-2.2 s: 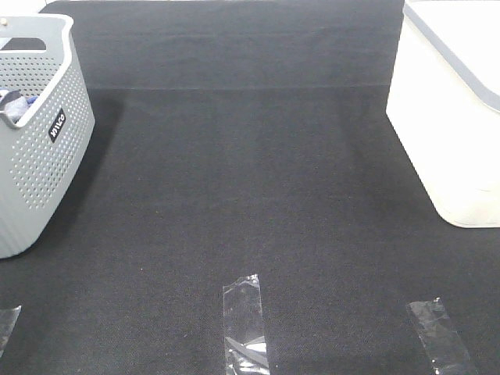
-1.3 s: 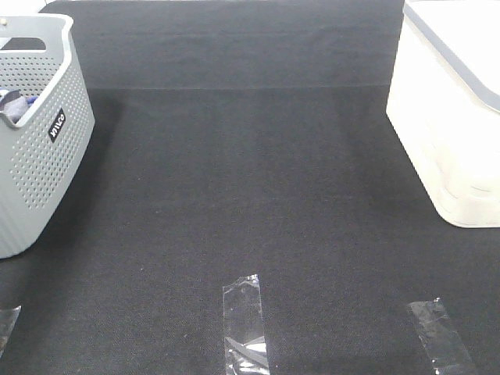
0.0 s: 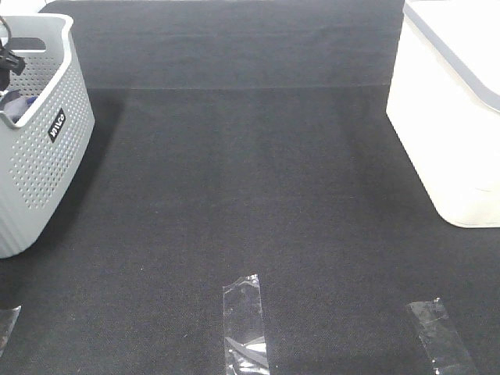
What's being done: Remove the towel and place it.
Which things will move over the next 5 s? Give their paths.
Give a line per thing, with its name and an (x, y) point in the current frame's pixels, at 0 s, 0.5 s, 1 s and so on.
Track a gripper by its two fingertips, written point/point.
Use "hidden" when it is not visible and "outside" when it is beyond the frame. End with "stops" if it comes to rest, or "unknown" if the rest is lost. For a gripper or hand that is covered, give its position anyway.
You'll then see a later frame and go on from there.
grey-purple towel: (12, 108) (12, 108) (12, 108) (12, 108) (12, 107) (12, 102) (12, 78) (26, 56) (68, 44) (102, 54) (149, 79)
right gripper: outside outside outside outside outside outside outside outside outside (442, 199)/(456, 179) (359, 141)/(380, 121)

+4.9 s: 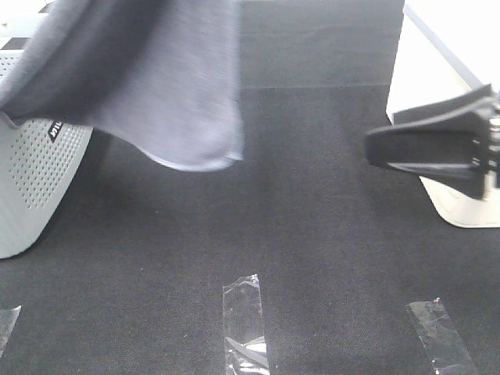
grey-purple towel: (143, 77) (166, 85) (174, 90) (178, 95) (180, 99) (181, 99) (178, 98) (178, 98) (180, 98) (180, 97) (178, 95)
right gripper: (366, 148)/(393, 122) (340, 126)/(345, 119) (303, 158)/(311, 150) (265, 176)/(283, 159) (238, 182)/(266, 160) (233, 185)/(265, 162) (231, 183)/(259, 162) (222, 183)/(244, 166) (206, 189)/(222, 175) (205, 186)/(217, 175) (222, 173)/(230, 164)

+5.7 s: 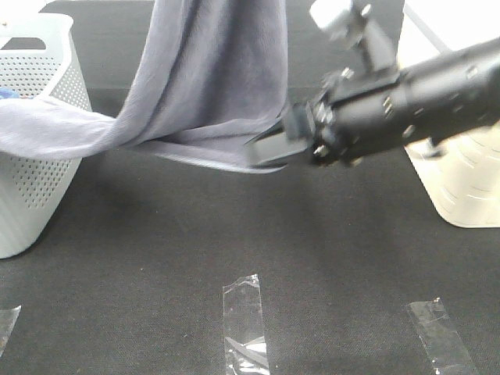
grey-purple towel: (174, 91) (192, 90) (210, 88) (283, 68) (267, 96) (270, 156) (272, 88) (283, 51) (278, 78) (277, 124) (276, 169)
left gripper: outside outside outside outside outside (158, 112)/(162, 112) outside outside outside outside (141, 150)/(146, 150)
right gripper: (247, 154)/(249, 148) outside outside outside outside (380, 103)/(384, 105) outside outside outside outside (411, 177)/(417, 178)

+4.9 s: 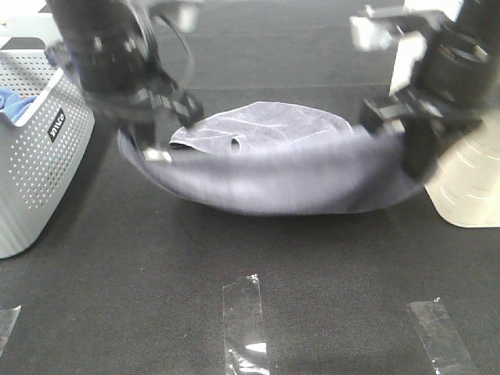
grey-purple towel: (276, 164) (276, 202) (276, 241) (276, 271) (274, 271) (272, 270) stops
left gripper: (141, 150)/(146, 150) outside outside outside outside outside outside outside (119, 127)/(137, 123) (124, 132)/(142, 128) (130, 139)/(148, 134)
right gripper: (411, 177)/(417, 178) outside outside outside outside outside outside outside (330, 106)/(383, 91) (326, 118)/(369, 106) (319, 134)/(349, 126)

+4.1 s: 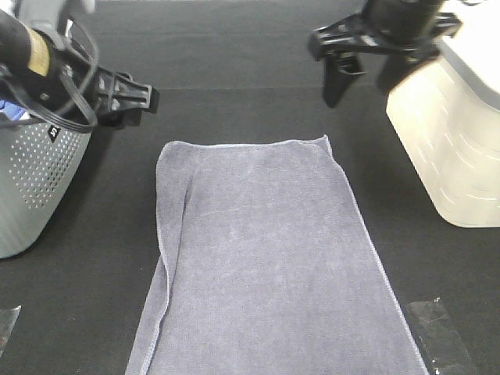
grey-purple towel: (270, 271) (270, 271) (270, 271) (270, 271) (270, 271) (271, 271) (276, 269) (280, 268) stops
left gripper: (119, 127)/(137, 123) (125, 134)/(143, 129) (132, 140)/(149, 135) (133, 141)/(150, 136) (133, 141)/(150, 136) (140, 141)/(157, 135) (154, 139)/(171, 133) (169, 137)/(185, 132) (167, 144)/(190, 140) (157, 155)/(190, 153) (150, 165)/(190, 165)
right gripper: (330, 106)/(383, 91) (324, 122)/(363, 111) (317, 138)/(344, 131) (316, 144)/(334, 139) (316, 147)/(326, 145) (323, 147)/(328, 145) (339, 141)/(344, 140) (355, 136)/(359, 135) stops

